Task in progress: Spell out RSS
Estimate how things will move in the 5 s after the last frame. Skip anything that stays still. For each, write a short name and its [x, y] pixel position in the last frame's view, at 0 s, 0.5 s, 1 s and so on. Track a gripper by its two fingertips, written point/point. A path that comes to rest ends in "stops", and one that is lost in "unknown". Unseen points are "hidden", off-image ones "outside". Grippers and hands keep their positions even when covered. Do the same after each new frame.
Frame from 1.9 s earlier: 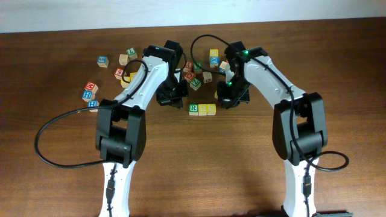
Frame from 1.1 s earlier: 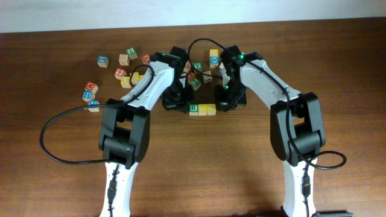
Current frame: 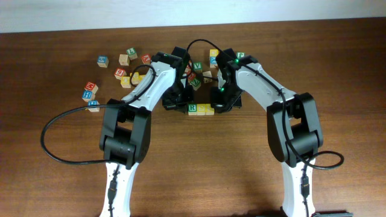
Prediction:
robot's left gripper: [187, 111]/[187, 111] [184, 108]/[184, 108] [179, 109]/[179, 109] [144, 91]/[144, 91] [117, 97]/[149, 88] [91, 97]/[121, 81] [82, 100]/[113, 84] stops
robot's right gripper: [216, 111]/[216, 111] [215, 111]/[215, 111] [223, 106]/[223, 106] [242, 90]/[250, 91] [239, 99]/[251, 100] [241, 106]/[274, 106] [255, 143]/[292, 136] [261, 152]/[299, 145] [260, 145]/[298, 139] [284, 129]/[326, 128] [274, 125]/[309, 119]

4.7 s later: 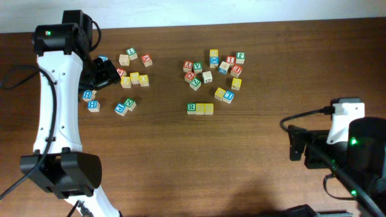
robot's right gripper: [288, 128]/[329, 126] [266, 127]/[299, 117] [266, 131]/[300, 121] [272, 128]/[307, 121] [272, 125]/[308, 119] [275, 124]/[310, 120] [269, 131]/[301, 126] [269, 132]/[302, 127] [276, 129]/[308, 129] stops

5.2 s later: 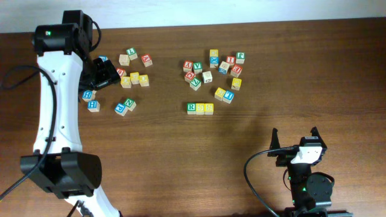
robot's left gripper: [82, 100]/[113, 85] [78, 100]/[109, 85] [92, 103]/[126, 93] [95, 148]/[131, 143] [103, 173]/[137, 168] [99, 157]/[134, 157] [104, 133]/[138, 139] [109, 129]/[143, 137] [107, 132]/[140, 136] [99, 139]/[131, 137] [93, 139]/[126, 136]

